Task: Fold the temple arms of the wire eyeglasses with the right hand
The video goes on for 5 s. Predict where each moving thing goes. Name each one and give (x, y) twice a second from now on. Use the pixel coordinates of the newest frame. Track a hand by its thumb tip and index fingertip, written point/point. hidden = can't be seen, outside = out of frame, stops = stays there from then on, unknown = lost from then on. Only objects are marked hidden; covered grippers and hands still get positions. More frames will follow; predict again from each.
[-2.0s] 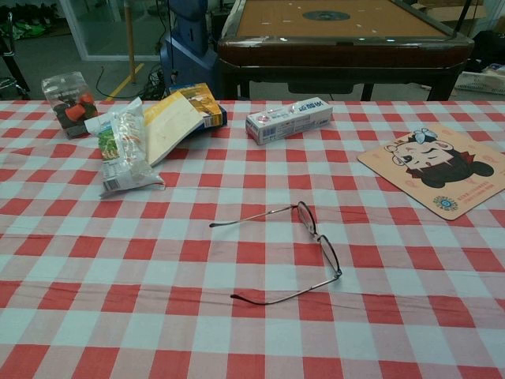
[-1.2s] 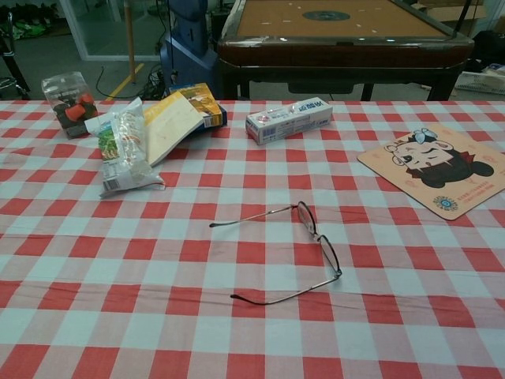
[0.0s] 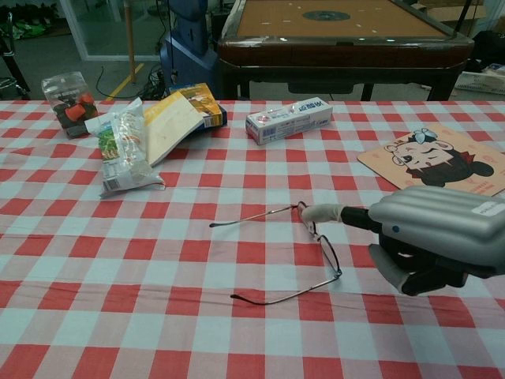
wire eyeglasses: (282, 253) (282, 253) (286, 249) (319, 246) (337, 233) (316, 214) (272, 198) (252, 209) (257, 215) (285, 201) (297, 193)
silver robot hand: (372, 247)/(304, 215) (365, 278)/(305, 247) (370, 266)/(317, 236) (386, 250)/(337, 220) (375, 230)/(331, 204) (327, 216)/(286, 195) (290, 231)/(248, 209) (299, 251)/(254, 228) (319, 238)/(276, 218) (329, 207)/(291, 188) (332, 203)/(291, 182)

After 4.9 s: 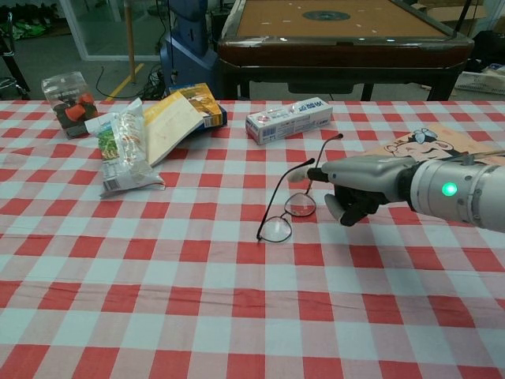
wire eyeglasses: (297, 193) (297, 193) (297, 193) (297, 194) (296, 196) (297, 197) (297, 197) (297, 197) (293, 201) (292, 211) (291, 218)
silver robot hand: (327, 197)/(289, 177) (352, 227)/(297, 204) (323, 222)/(274, 199) (313, 225)/(269, 203) (312, 232)/(272, 208) (358, 162)/(305, 131) (398, 152)/(349, 123) (383, 154)/(340, 130) (349, 178)/(306, 153) (335, 203)/(294, 181) (324, 221)/(284, 200)

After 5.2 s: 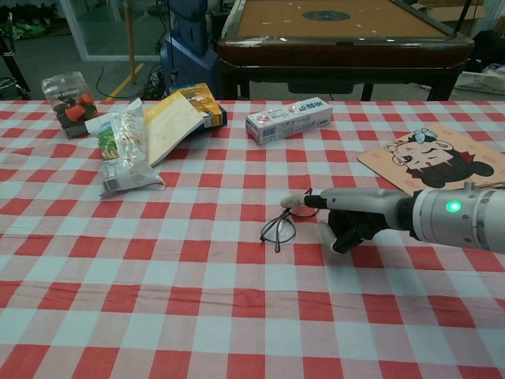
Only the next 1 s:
silver robot hand: (321, 224)/(282, 203) (362, 178)/(318, 154) outside

